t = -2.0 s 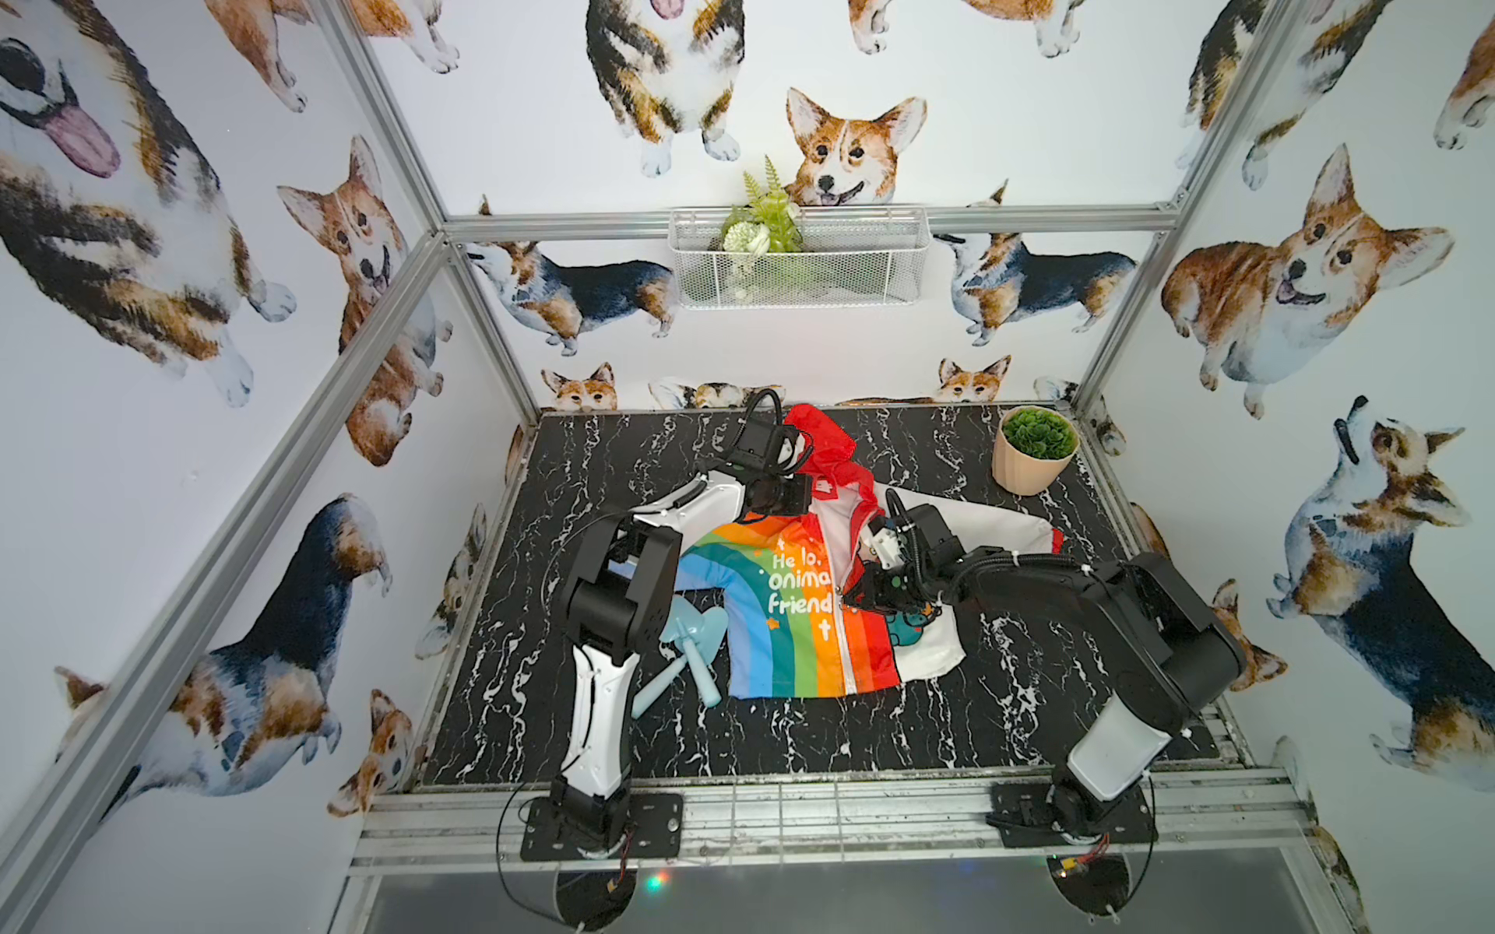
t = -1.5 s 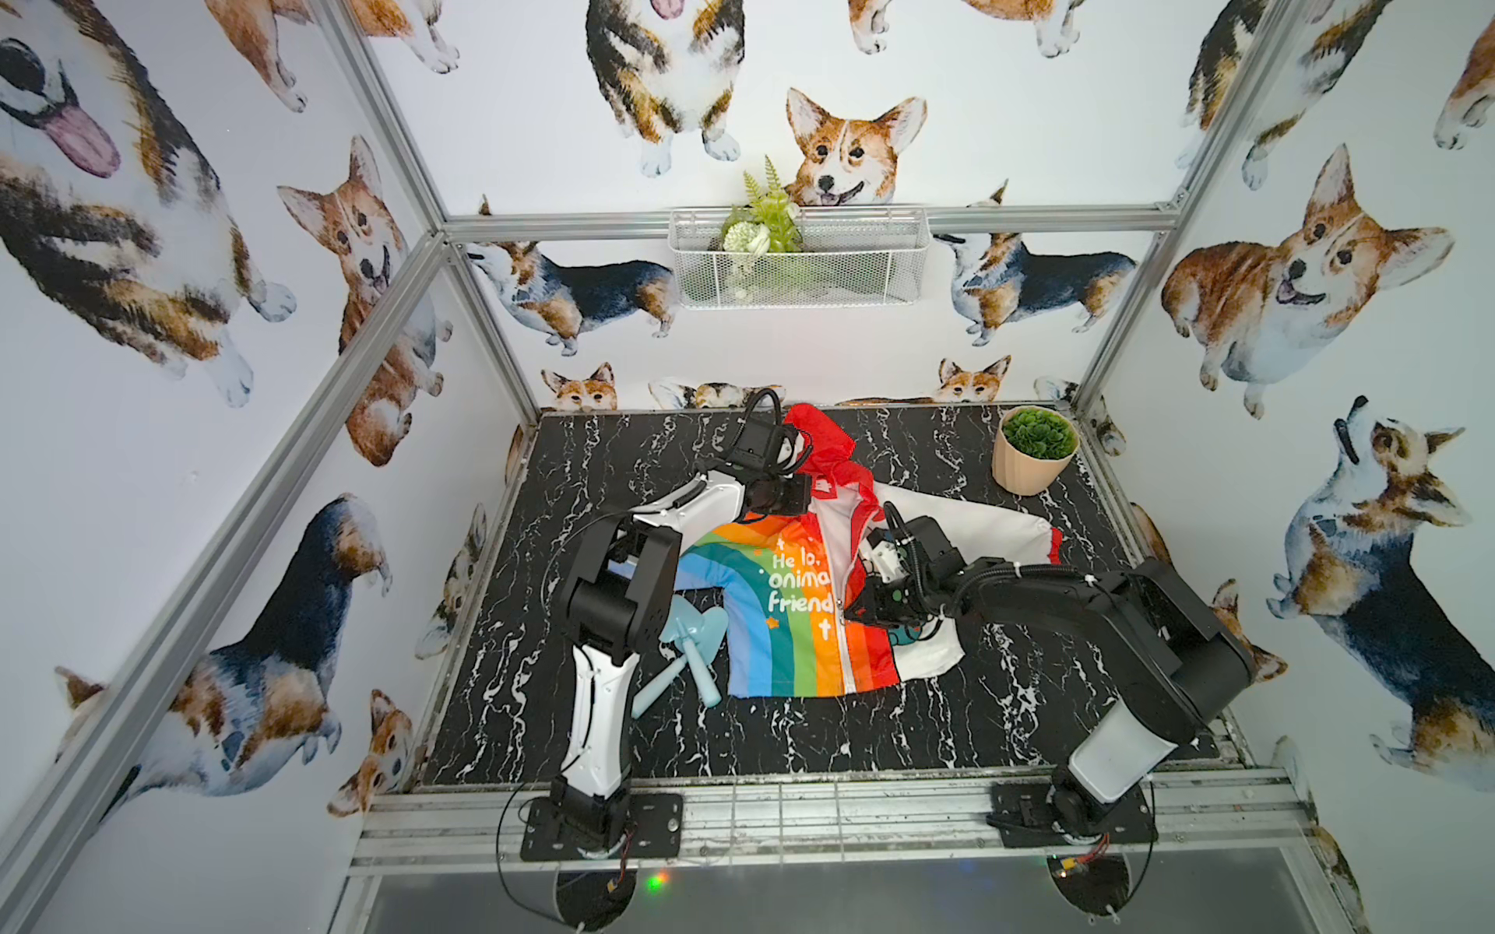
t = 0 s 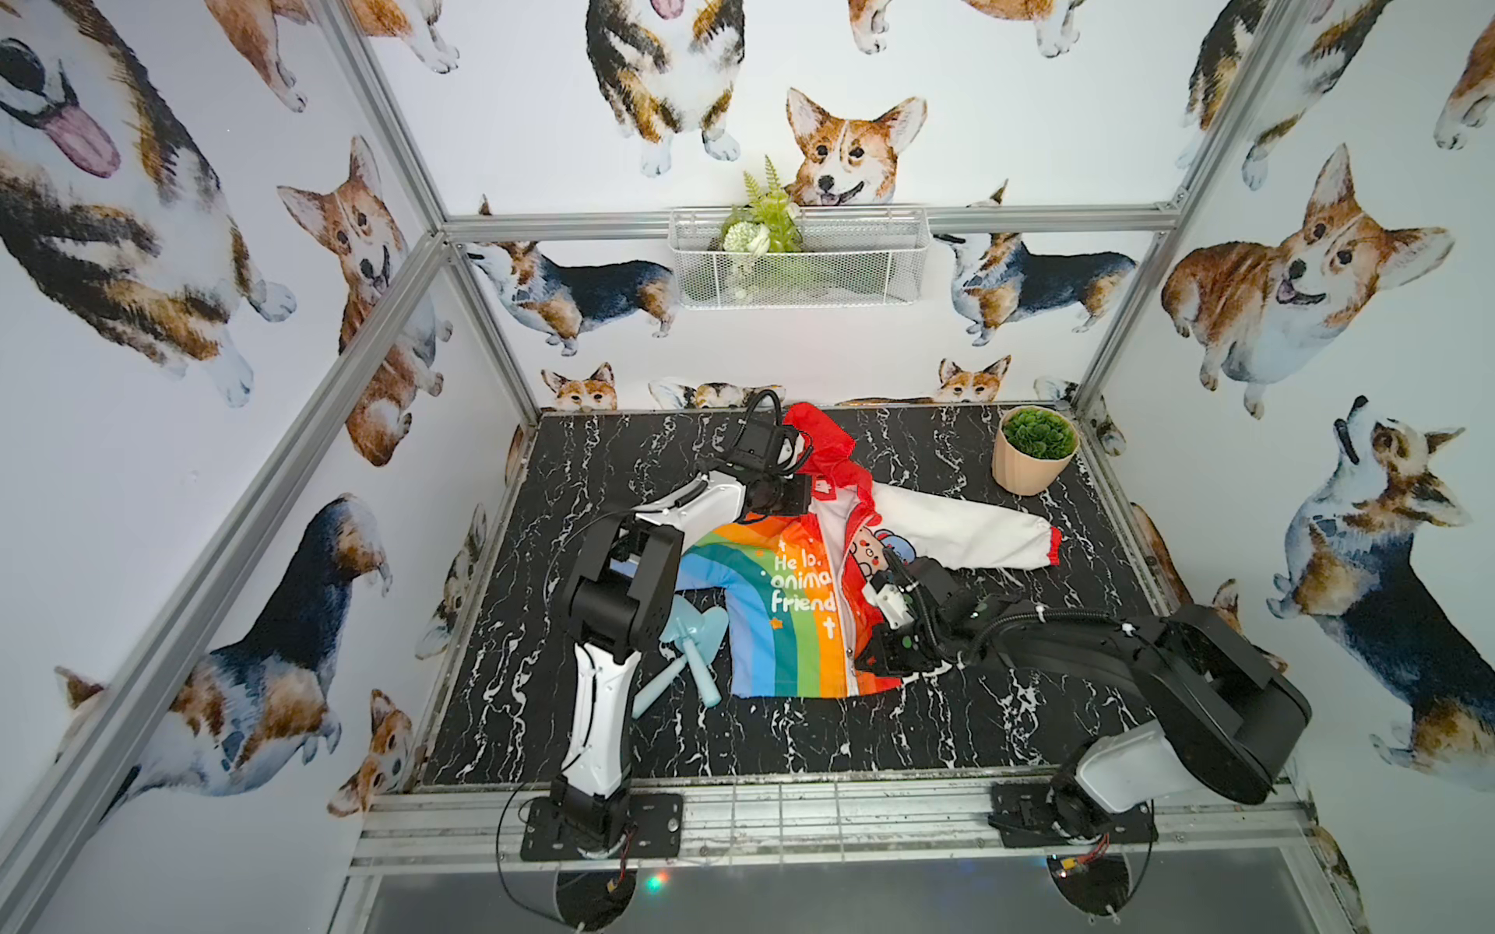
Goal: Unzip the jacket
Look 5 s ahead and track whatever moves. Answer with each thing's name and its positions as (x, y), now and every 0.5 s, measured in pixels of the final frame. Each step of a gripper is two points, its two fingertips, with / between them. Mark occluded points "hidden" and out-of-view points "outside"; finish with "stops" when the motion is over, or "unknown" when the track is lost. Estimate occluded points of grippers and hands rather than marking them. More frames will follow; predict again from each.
robot's left gripper: (810, 499)/(811, 499) (810, 499)/(811, 499) (809, 500)/(810, 500) (809, 498)/(810, 498) (790, 489)/(833, 489) (760, 537)/(792, 539) (738, 676)/(768, 679) (730, 690)/(753, 691) (734, 688)/(735, 688) (719, 687)/(739, 686) (635, 616)/(681, 599)
robot's right gripper: (857, 666)/(857, 666) (859, 688)/(859, 688) (869, 697)/(869, 697) (877, 706)/(877, 706) (876, 680)/(898, 677) (947, 617)/(975, 625) (965, 630)/(994, 641) (952, 643)/(985, 654) (945, 648)/(966, 652) (955, 662)/(957, 662) (969, 583)/(1001, 597)

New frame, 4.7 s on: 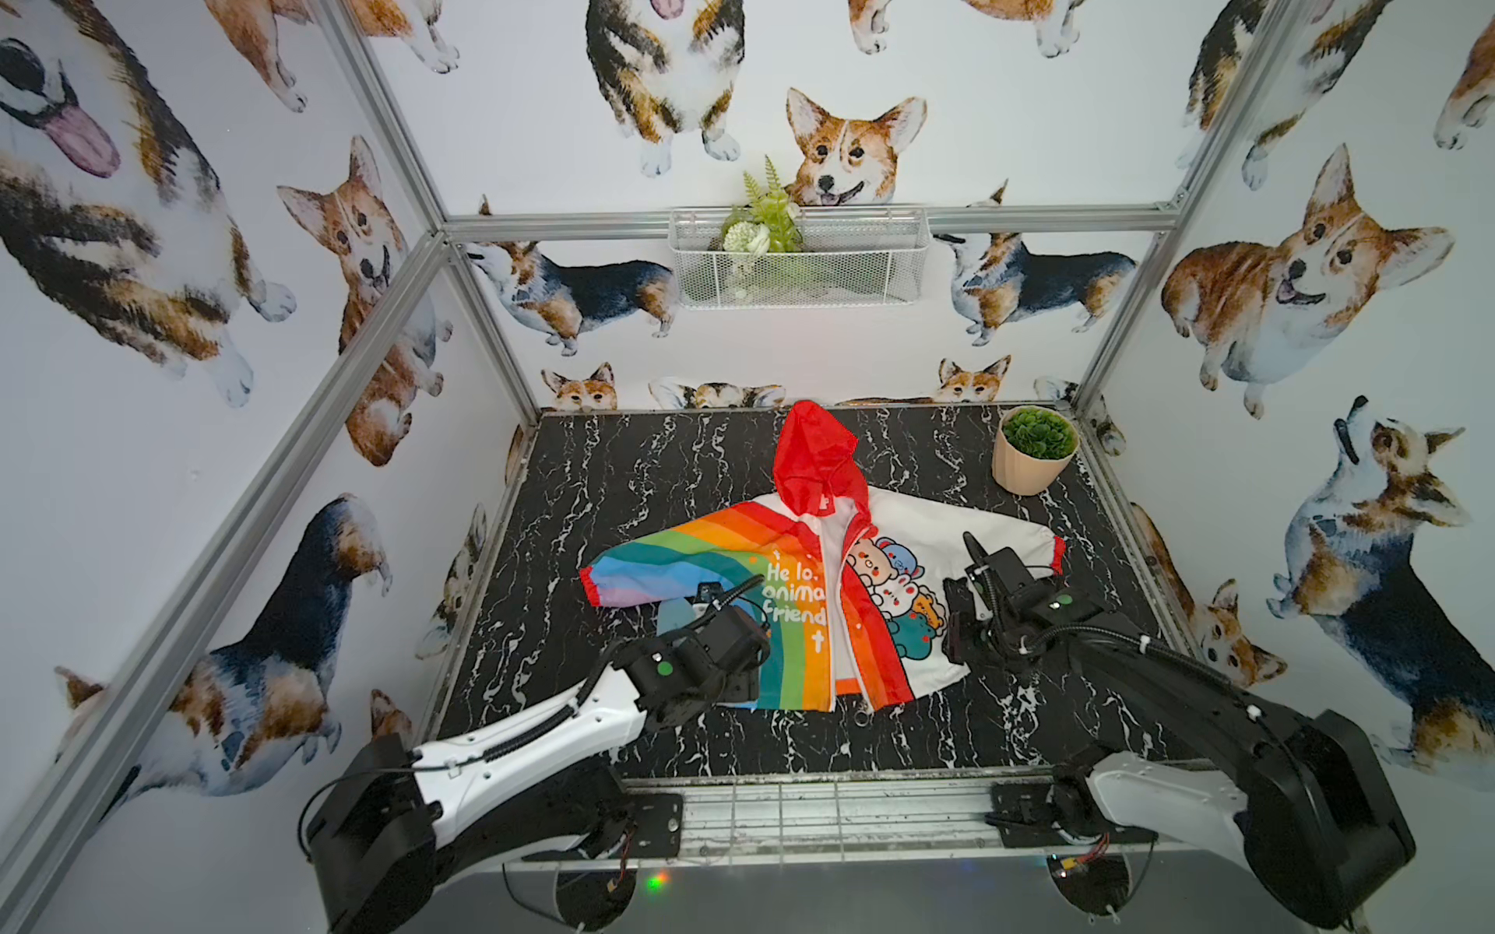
robot's left gripper: (705, 665)/(752, 664) (591, 616)/(635, 588) (578, 586)/(607, 564) (588, 573)/(598, 566) (593, 563)/(593, 563) (597, 561)/(597, 561) (600, 557)/(600, 557) (593, 551)/(593, 551) (538, 556)/(591, 522) (746, 475)/(786, 474) (780, 468)/(817, 470)
robot's right gripper: (943, 646)/(976, 652) (969, 546)/(1001, 563) (963, 545)/(995, 559) (1014, 536)/(1052, 561) (1034, 525)/(1067, 548) (1029, 539)/(1057, 556) (1041, 552)/(1046, 555) (1061, 551)/(1061, 551) (1032, 521)/(1062, 537) (915, 499)/(927, 505) (892, 503)/(895, 504)

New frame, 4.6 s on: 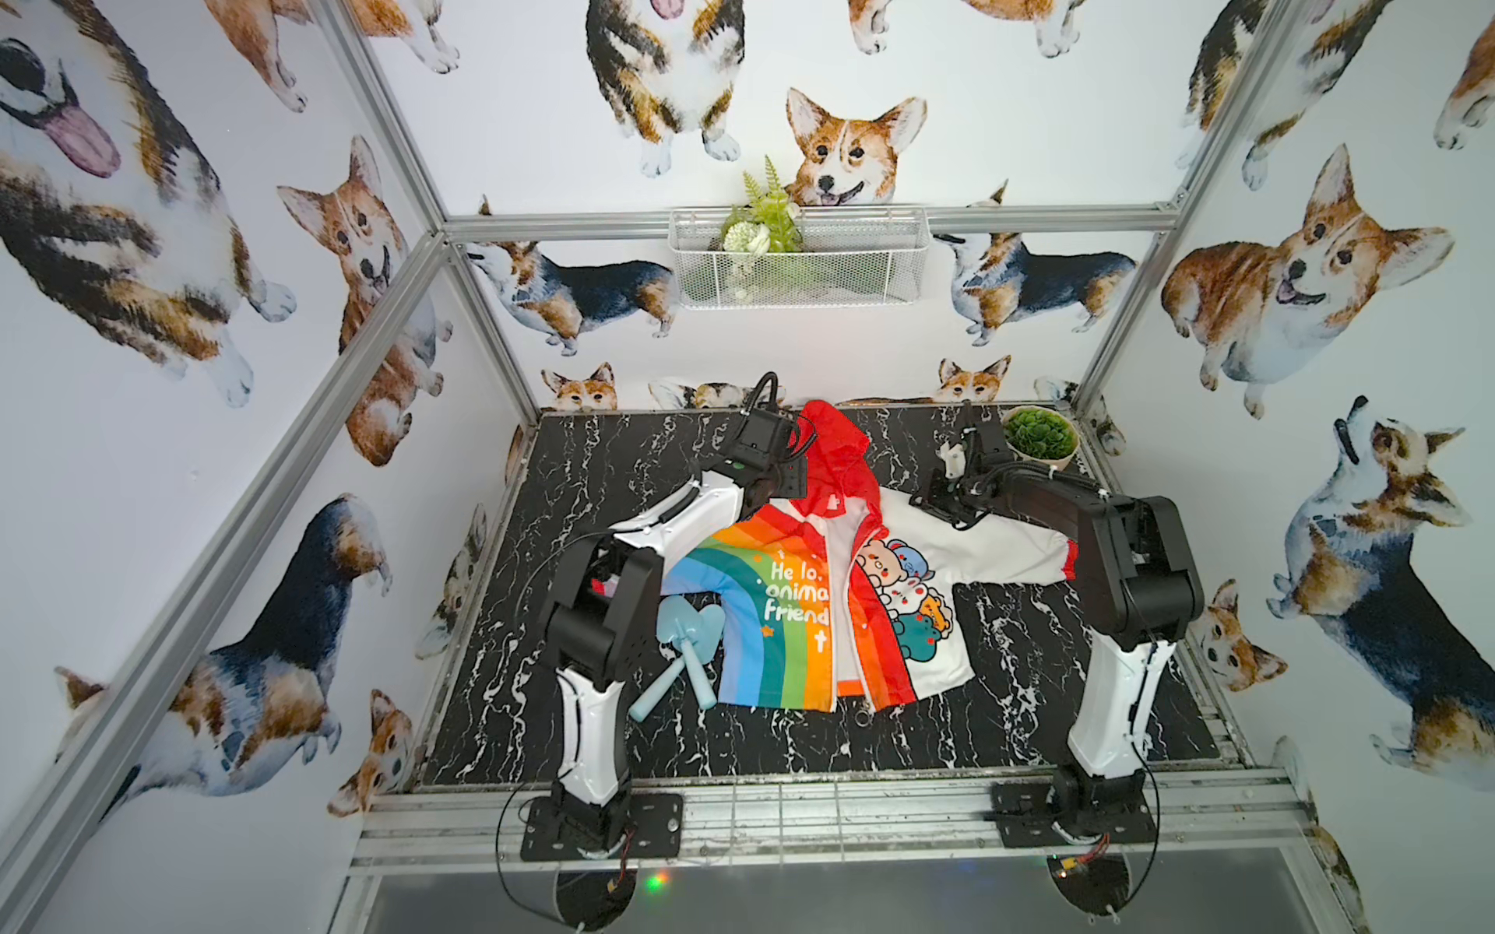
robot's left gripper: (763, 471)/(801, 472) (784, 465)/(819, 467) (787, 472)/(788, 473) (770, 471)/(778, 470) (752, 443)/(793, 439) (757, 515)/(773, 514) (753, 535)/(768, 534) stops
robot's right gripper: (910, 501)/(920, 507) (887, 502)/(890, 503) (885, 502)/(885, 502) (891, 499)/(891, 499) (905, 502)/(905, 502) (914, 534)/(914, 534) (900, 537)/(900, 537) (881, 521)/(881, 521) (860, 504)/(860, 504) stops

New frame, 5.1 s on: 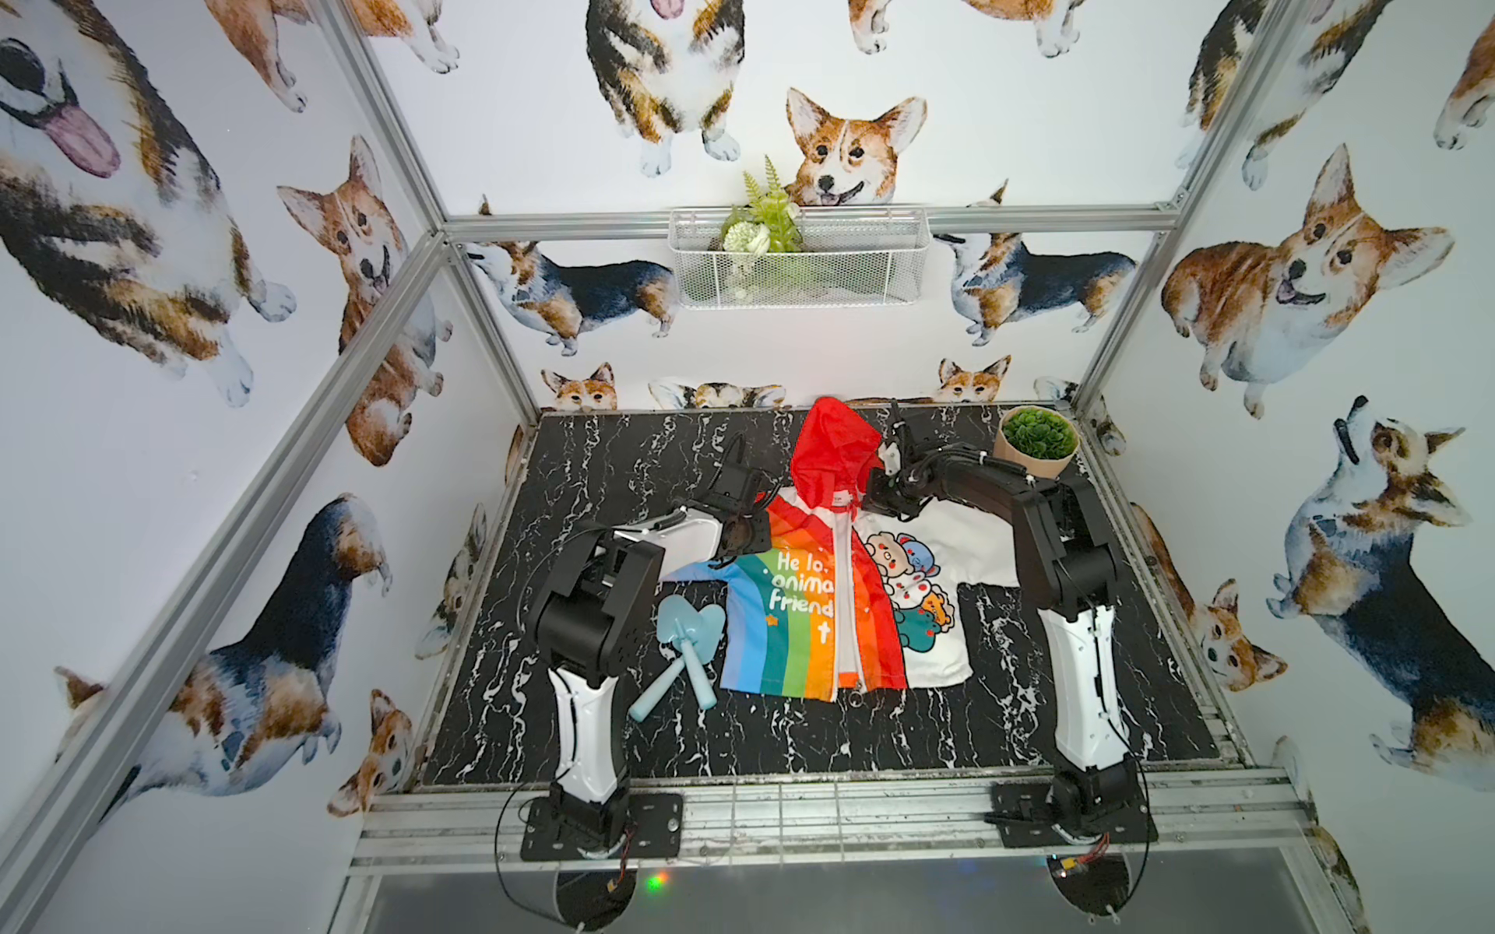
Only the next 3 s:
robot's left gripper: (745, 537)/(764, 534) (715, 501)/(769, 497) (572, 549)/(633, 529) (588, 563)/(648, 558) (609, 547)/(664, 547) (605, 538)/(661, 534) (604, 538)/(660, 535)
robot's right gripper: (865, 507)/(865, 507) (879, 486)/(910, 493) (986, 502)/(1032, 522) (1022, 511)/(1079, 533) (1005, 533)/(1062, 542) (998, 548)/(1054, 555) (994, 539)/(1050, 544)

